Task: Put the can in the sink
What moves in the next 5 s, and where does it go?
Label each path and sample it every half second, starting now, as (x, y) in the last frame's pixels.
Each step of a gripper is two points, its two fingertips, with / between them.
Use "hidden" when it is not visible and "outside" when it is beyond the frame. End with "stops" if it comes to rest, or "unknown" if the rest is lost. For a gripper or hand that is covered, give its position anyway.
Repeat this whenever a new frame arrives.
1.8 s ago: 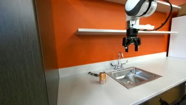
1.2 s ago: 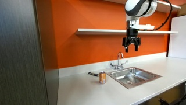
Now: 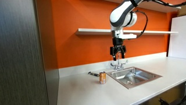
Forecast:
gripper: (122, 58)/(115, 60) (118, 63)/(111, 65) (115, 68)/(109, 71) (113, 71)/(106, 73) (111, 72)/(104, 75) (109, 74)/(103, 77) (107, 74)/(101, 76) (106, 73)/(100, 76) (105, 73)/(100, 75) (105, 73)/(100, 76) (105, 74)/(100, 77)

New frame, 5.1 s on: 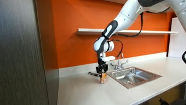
orange can: (103, 78) (103, 77) (104, 76) (104, 74) (108, 71) (116, 69) (124, 68) (128, 69) (128, 73) (129, 76) (129, 79)
gripper: (105, 75)/(101, 77) (105, 75)/(101, 77) (105, 73)/(101, 75) (105, 71)/(101, 73) (110, 69)/(106, 71) (118, 67)/(114, 68) (126, 66)/(121, 67) (130, 67)/(125, 68) (131, 71)/(126, 72) (131, 75)/(126, 75) (131, 77)/(126, 77)

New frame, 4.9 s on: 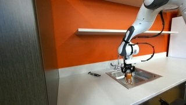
orange can: (129, 78) (128, 80) (128, 82) stops
gripper: (131, 76)/(126, 77) (131, 79)/(126, 80) (130, 81)/(125, 82) (130, 82)/(125, 83) (130, 83)/(125, 84) (130, 83)/(124, 83) (130, 81)/(123, 82) (130, 79)/(122, 80) (128, 75)/(121, 75) (128, 72)/(121, 73) (129, 71)/(122, 72)

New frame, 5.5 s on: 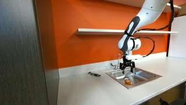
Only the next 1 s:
gripper: (131, 72)/(124, 74) (135, 74)/(127, 75) (136, 74)/(128, 76)

